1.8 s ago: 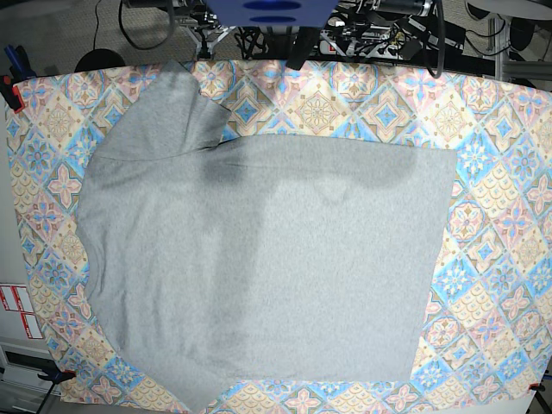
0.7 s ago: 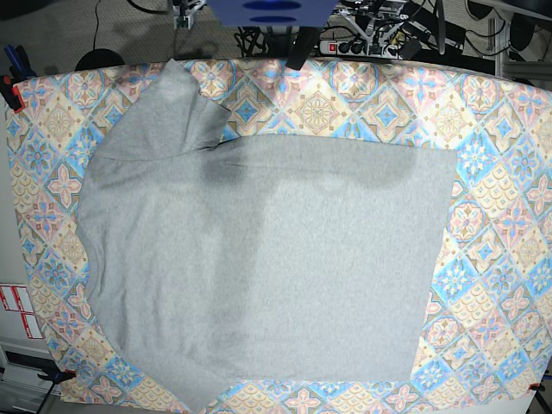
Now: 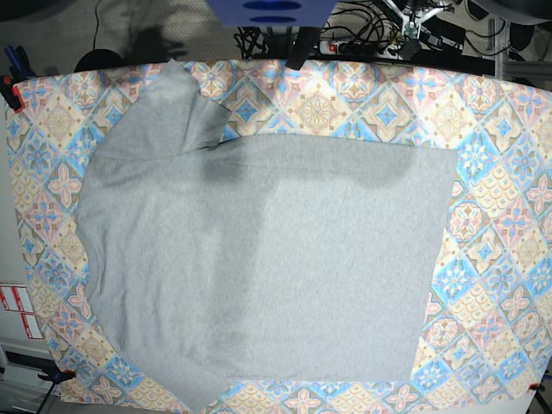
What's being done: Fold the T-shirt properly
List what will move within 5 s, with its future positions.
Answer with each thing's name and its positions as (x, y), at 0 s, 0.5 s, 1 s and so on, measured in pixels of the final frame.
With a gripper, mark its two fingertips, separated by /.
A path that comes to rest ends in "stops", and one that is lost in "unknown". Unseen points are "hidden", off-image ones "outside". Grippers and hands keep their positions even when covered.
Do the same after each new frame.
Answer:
robot's left gripper: (405, 19)/(404, 19) (407, 35)/(407, 35) (423, 87)/(421, 87) (462, 144)/(448, 150) (448, 147)/(440, 159) (437, 156)/(430, 168) (411, 159)/(410, 159) (412, 156)/(412, 156) stops
robot's right gripper: outside (103, 6)/(99, 6) (86, 53)/(81, 54) (97, 80)/(92, 80) (99, 85)/(94, 85) (99, 85)/(94, 85) (133, 83)/(112, 86) (154, 101)/(133, 102) (155, 105)/(138, 100) (158, 92)/(141, 87) (177, 103)/(160, 100)

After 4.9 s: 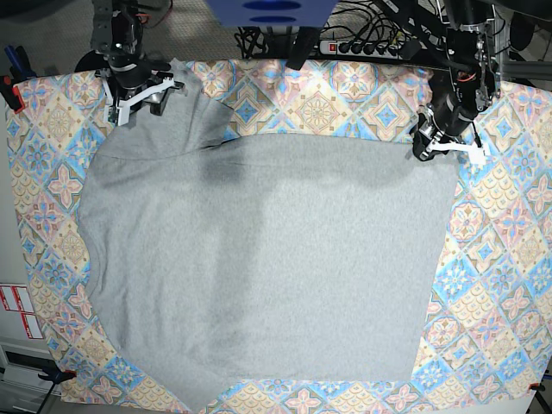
grey T-shirt: (256, 247) (261, 233) (266, 219) (263, 227) (258, 240) (257, 246) (257, 250) stops
robot's left gripper: (416, 156)/(416, 157) (416, 154)/(416, 155) (430, 124)/(430, 125) (427, 102)/(427, 102) (441, 178)/(441, 179) (424, 211)/(423, 211) (425, 225)/(425, 225) (419, 216)/(419, 216) (437, 206)/(421, 214) (435, 164)/(419, 173) (445, 171)/(433, 183)
robot's right gripper: (172, 101)/(154, 97) (170, 100)/(169, 100) (149, 81)/(148, 80) (138, 60)/(138, 60) (133, 138)/(133, 138) (133, 180)/(132, 180) (136, 211)/(136, 211) (150, 222)/(145, 220) (142, 202)/(128, 197) (135, 165)/(120, 161) (136, 164)/(121, 160)

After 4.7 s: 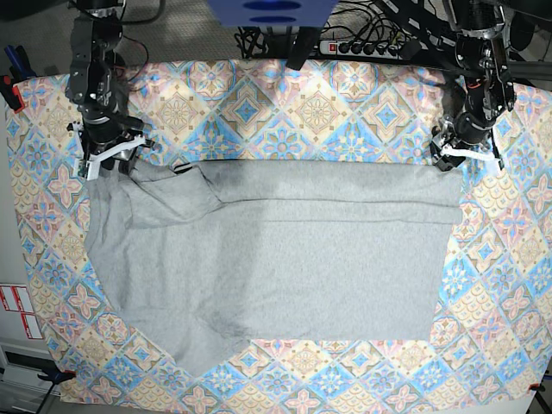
grey T-shirt: (258, 253) (258, 253) (258, 253) (258, 253) (258, 253) (258, 231) (257, 195) (256, 177) (255, 175) stops
robot's left gripper: (448, 156)/(435, 166) (436, 181)/(424, 194) (419, 185)/(418, 186) (419, 186)/(419, 186) (420, 186)/(419, 187) (422, 176)/(421, 176) (424, 131)/(423, 132) (433, 103)/(432, 103) (443, 97)/(434, 102) (479, 97)/(467, 105) (470, 176)/(457, 184)
robot's right gripper: (135, 164)/(120, 160) (135, 164)/(120, 160) (115, 150)/(100, 144) (124, 147)/(106, 136) (130, 175)/(117, 160) (116, 150)/(115, 149) (98, 109)/(97, 108) (96, 85)/(95, 84) (83, 84)/(72, 71) (56, 82)/(47, 67) (59, 143)/(46, 128)

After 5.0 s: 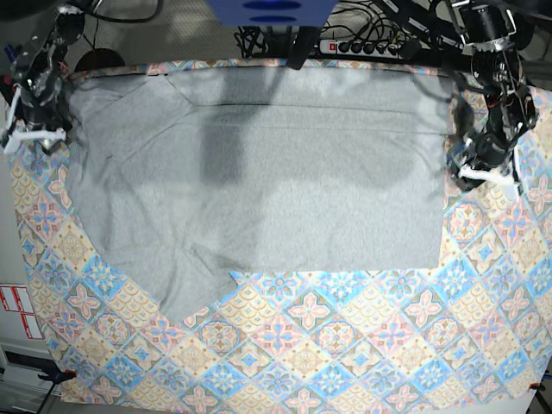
grey T-shirt: (253, 173) (253, 173) (253, 173) (253, 173) (253, 173) (253, 173) (253, 173) (253, 173) (252, 172) (251, 169) (249, 156)
robot's left gripper: (470, 176)/(457, 184) (455, 237)/(441, 246) (443, 240)/(429, 248) (423, 240)/(409, 247) (408, 236)/(407, 237) (410, 231)/(408, 231) (409, 226)/(408, 226) (409, 226)/(408, 226) (407, 227)/(406, 228) (431, 218)/(430, 219) (431, 204)/(429, 204)
robot's right gripper: (59, 143)/(46, 128) (101, 201)/(82, 191) (104, 205)/(85, 196) (104, 205)/(85, 195) (101, 215)/(82, 206) (102, 236)/(83, 233) (98, 228)/(79, 228) (116, 221)/(99, 222) (113, 218)/(111, 218) (121, 219)/(120, 219) (100, 212)/(99, 212)

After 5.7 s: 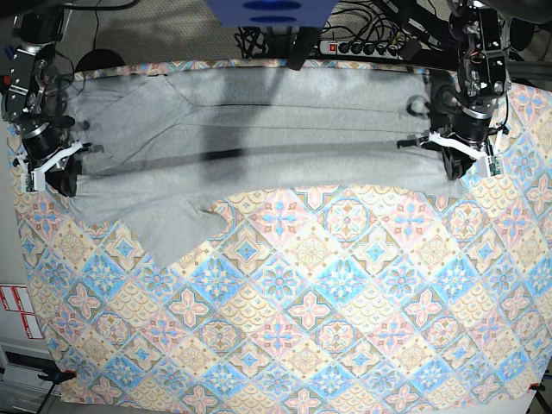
grey T-shirt: (248, 138) (245, 131) (244, 128) (245, 128) (245, 128) (245, 128) (245, 128) (248, 123) (250, 121) stops
robot's left gripper: (450, 173)/(448, 173) (448, 148)/(447, 149) (448, 131)/(446, 131) (444, 132)/(429, 134) (443, 132)/(428, 135) (443, 132)/(428, 135) (441, 132)/(427, 135) (440, 136)/(425, 139) (439, 136)/(425, 139) (441, 141)/(426, 144) (471, 141)/(457, 147)
robot's right gripper: (74, 185)/(73, 185) (72, 167)/(71, 167) (84, 160)/(78, 161) (84, 184)/(72, 185) (145, 209)/(133, 216) (150, 207)/(133, 216) (152, 201)/(151, 201) (155, 167)/(154, 167) (147, 126)/(146, 127) (148, 100)/(146, 101) (147, 134)/(131, 145)

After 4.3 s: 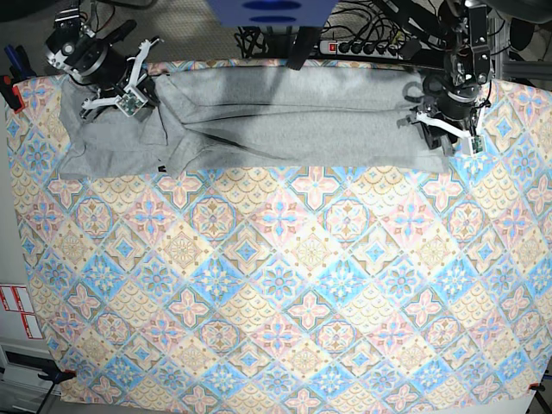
grey T-shirt: (251, 119) (251, 119) (251, 119) (251, 119) (266, 122) (285, 125) (274, 125) (263, 126) (256, 126) stops
robot's left gripper: (440, 141)/(426, 144) (456, 140)/(442, 145) (467, 147)/(448, 154) (446, 131)/(426, 135) (419, 130)/(413, 130) (463, 151)/(460, 152) (468, 162)/(465, 162) (378, 148)/(374, 147) (321, 149)/(318, 148) (312, 145)/(296, 138) (376, 157)/(358, 150)
robot's right gripper: (149, 99)/(148, 99) (139, 123)/(123, 133) (174, 145)/(158, 157) (173, 144)/(157, 156) (173, 144)/(158, 155) (173, 145)/(158, 156) (171, 144)/(156, 156) (143, 151)/(127, 161) (119, 156)/(102, 164) (119, 159)/(102, 168) (110, 150)/(94, 157)

